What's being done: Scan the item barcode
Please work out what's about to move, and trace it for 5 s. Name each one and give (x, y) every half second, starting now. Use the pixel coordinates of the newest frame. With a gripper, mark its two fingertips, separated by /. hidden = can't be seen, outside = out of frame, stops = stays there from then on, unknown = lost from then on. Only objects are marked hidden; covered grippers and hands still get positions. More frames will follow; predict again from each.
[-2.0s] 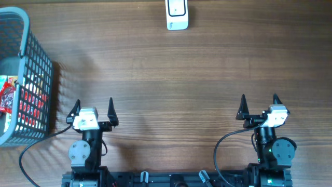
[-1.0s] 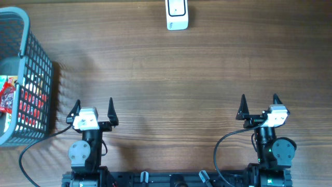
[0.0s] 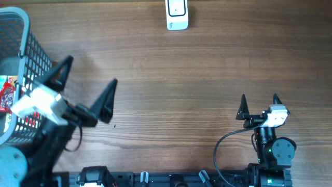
red Hacks candy bag: (17, 99) (17, 99) (17, 99) (17, 99) (18, 100) (36, 91) (75, 67) (115, 44) (138, 71) (150, 94) (143, 96)
robot's left gripper: (74, 58)/(112, 77) outside outside outside/(6, 81) (10, 114)/(24, 92) (17, 106)/(20, 101) outside (109, 38)/(110, 38) (144, 82)/(155, 79) (159, 91)/(159, 91) (125, 69)/(125, 69)

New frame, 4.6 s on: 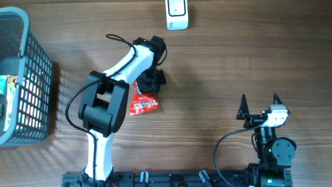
red Hacks candy bag: (143, 96) (143, 96) (144, 97) (145, 98) (151, 94) (157, 91) (163, 87) stops
white snack bag with blue edges: (22, 102) (22, 102) (22, 102) (22, 102) (22, 102) (22, 102) (22, 102) (22, 102) (25, 97) (15, 78) (15, 79)
robot's left gripper: (155, 94)/(155, 94) (130, 78)/(130, 78) (140, 93)/(140, 93) (143, 98)/(143, 98) (158, 70)/(164, 68) outside outside/(4, 90) outside/(16, 106) (15, 113)/(26, 100) outside outside

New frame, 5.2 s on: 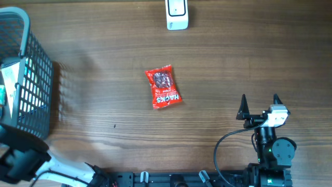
small orange packet: (1, 110) hidden hidden hidden hidden hidden hidden hidden hidden (1, 110) (34, 73)
white snack bag with blue edges: (20, 87) (20, 87) (21, 86) (22, 84) (20, 80) (16, 71) (12, 62) (13, 65) (16, 71) (18, 78) (19, 79)
robot's left gripper: outside (14, 96)/(31, 77) (24, 90)/(24, 90) (11, 82)/(23, 64) (21, 77)/(38, 61) (25, 76)/(25, 75) outside outside/(4, 57) outside outside outside

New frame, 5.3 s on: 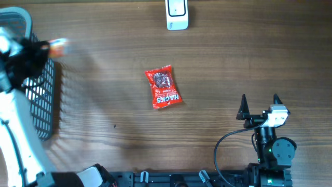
small orange packet: (57, 48) (123, 88) (125, 94) stops
small teal packet: hidden (3, 94) (3, 94) hidden hidden hidden hidden (140, 80) stops
robot's left gripper: (46, 47)/(46, 46) (127, 69)/(142, 62) outside/(3, 43) outside/(5, 79) outside/(2, 92) outside (105, 54)/(105, 54) (107, 59)/(132, 48) outside (3, 94)/(19, 74) (4, 85)/(29, 73)

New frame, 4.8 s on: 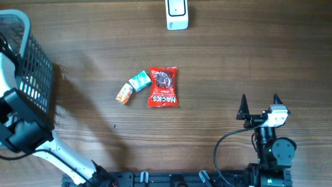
small orange packet: (125, 94) (125, 94) (125, 94) (125, 94) (125, 94) (125, 94) (125, 94) (125, 94) (125, 94) (122, 97) (116, 103)
white snack bag with blue edges: (18, 79) (18, 79) (17, 71) (15, 79) (15, 84) (15, 84) hidden hidden (41, 29) (128, 61) (150, 64)
grey plastic basket: (21, 79) (21, 79) (22, 79) (23, 79) (23, 79) (23, 79) (23, 79) (28, 81) stops
robot's left gripper: (9, 81)/(33, 68) (15, 88)/(30, 81) (4, 79)/(4, 79) outside outside/(15, 61) (16, 94)/(34, 77) (9, 96)/(10, 96) outside (0, 29)/(0, 29) (139, 58)/(141, 57) (100, 58)/(113, 52)

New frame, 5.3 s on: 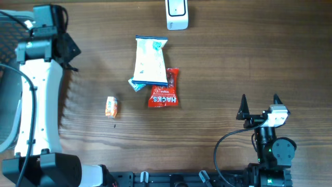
robot's left gripper: (61, 55)/(61, 55) (36, 57)/(36, 57) (39, 51)/(50, 42) (44, 94)/(71, 71) stops
robot's right gripper: (244, 95)/(273, 94) (244, 95)/(273, 94) (244, 95)/(273, 94) (244, 95)/(273, 94) (244, 95)/(273, 94) (244, 95)/(273, 94) (244, 95)/(273, 94) (236, 96)/(254, 94) (241, 82)/(252, 75) (157, 47)/(177, 39) (134, 43)/(148, 36)

